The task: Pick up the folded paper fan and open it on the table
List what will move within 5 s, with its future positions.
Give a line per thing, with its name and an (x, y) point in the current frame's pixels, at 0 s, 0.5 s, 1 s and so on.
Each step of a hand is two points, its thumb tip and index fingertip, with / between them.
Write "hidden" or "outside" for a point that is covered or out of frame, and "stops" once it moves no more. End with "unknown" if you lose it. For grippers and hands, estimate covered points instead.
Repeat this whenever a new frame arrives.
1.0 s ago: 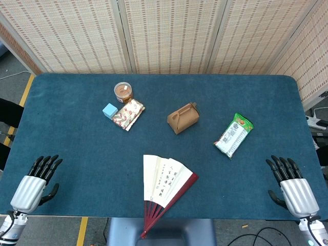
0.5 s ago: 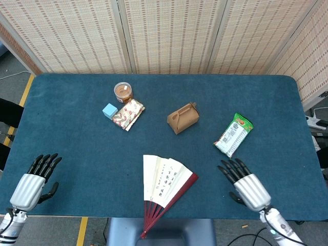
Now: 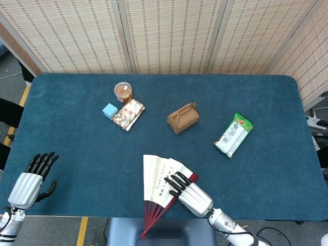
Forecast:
paper folding fan with red ribs: (163, 184) (163, 184) (163, 183) (160, 180) (154, 170) (140, 157) (129, 141) (120, 139) (117, 141) (124, 136) (133, 137)
left robot hand: (55, 181)/(58, 156) (54, 181)/(57, 156) (53, 180)/(56, 155) (53, 181)/(56, 156) (61, 182)/(66, 160) (74, 179)/(77, 155) (83, 181)/(84, 153) (97, 175)/(95, 147) (103, 164)/(100, 142) (98, 161)/(99, 144) (90, 165)/(93, 150)
right robot hand: (170, 192)/(165, 178) (169, 191)/(162, 177) (167, 189)/(159, 174) (160, 181)/(153, 166) (149, 162)/(141, 146) (137, 142)/(131, 127) (130, 124)/(126, 107) (123, 121)/(121, 104) (120, 122)/(118, 106) (130, 120)/(126, 103) (154, 131)/(149, 112)

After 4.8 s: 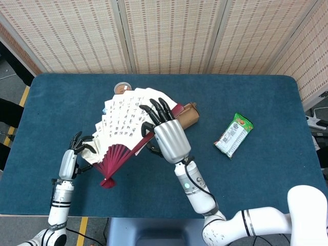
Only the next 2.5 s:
paper folding fan with red ribs: (128, 131) (141, 147) (145, 155) (154, 163) (160, 166) (161, 166)
left robot hand: (92, 166)/(95, 152) (86, 163)/(90, 146) (83, 163)/(83, 139) (86, 166)/(84, 140) (74, 169)/(74, 144) (65, 172)/(65, 145)
right robot hand: (145, 125)/(140, 107) (167, 141)/(164, 121) (177, 156)/(174, 137) (192, 179)/(183, 156) (222, 186)/(215, 156) (241, 186)/(237, 151)

